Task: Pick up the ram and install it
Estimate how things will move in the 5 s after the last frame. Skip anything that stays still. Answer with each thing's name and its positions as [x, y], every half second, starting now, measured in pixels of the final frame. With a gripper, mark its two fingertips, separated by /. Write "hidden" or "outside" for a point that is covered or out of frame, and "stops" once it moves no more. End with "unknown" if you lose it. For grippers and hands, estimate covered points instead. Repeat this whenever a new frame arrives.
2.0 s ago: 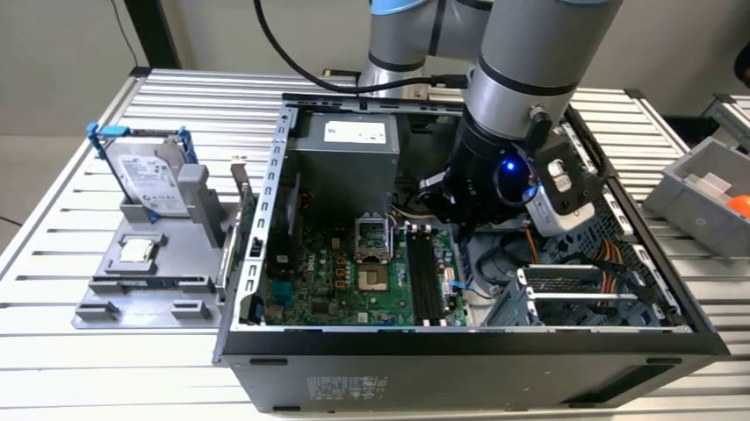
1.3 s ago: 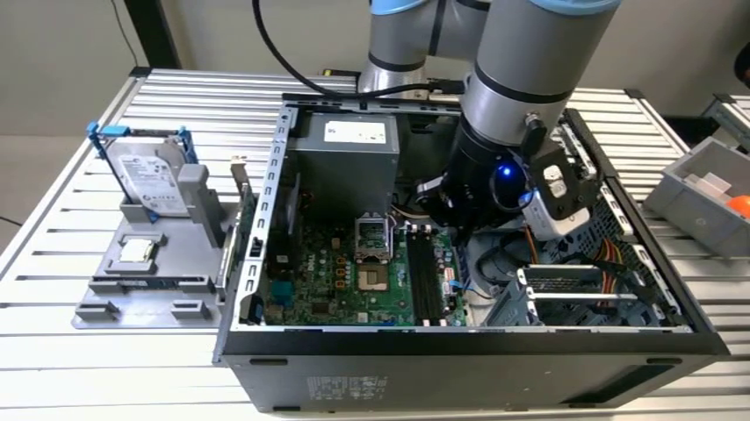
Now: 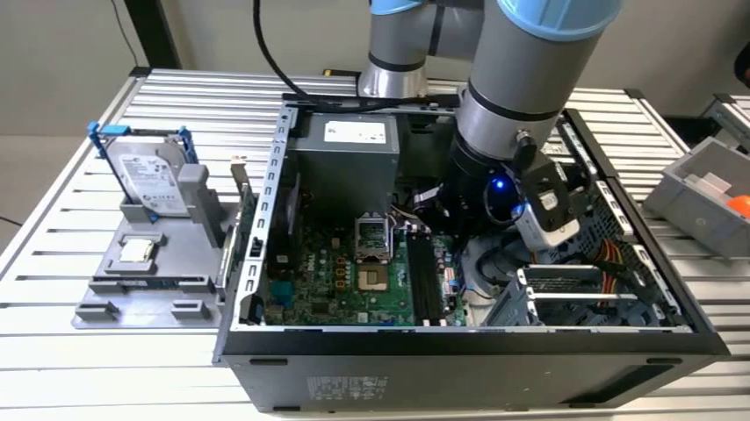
RAM stick: [455, 262] [453, 264] [452, 266] [451, 268] [450, 268] [449, 269] [449, 270] stops
gripper: [455, 247]/[455, 247] [454, 250]/[454, 250] [452, 252]/[452, 252] [451, 254]/[451, 254] [451, 254]/[451, 254] [450, 254]/[450, 254] [449, 257]/[449, 257] stops

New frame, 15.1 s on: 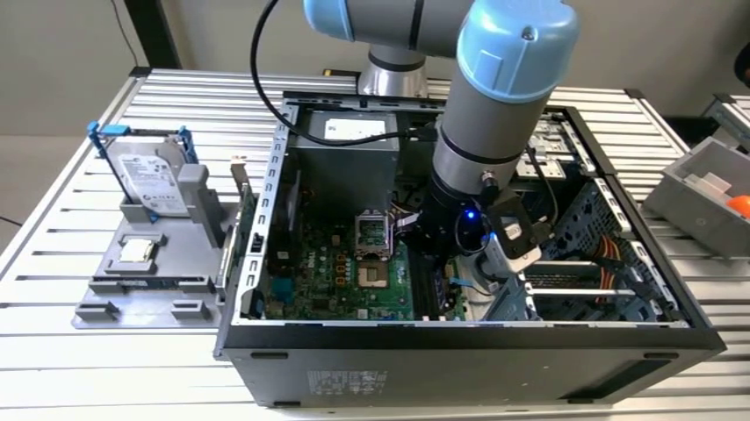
gripper: [436, 266]/[436, 266] [436, 266]/[436, 266] [436, 268]/[436, 268] [436, 268]/[436, 268] [469, 263]/[406, 262] [469, 263]/[406, 262] [471, 258]/[407, 258] [474, 253]/[408, 253] [476, 249]/[409, 249] [476, 249]/[409, 248] [441, 254]/[441, 254]

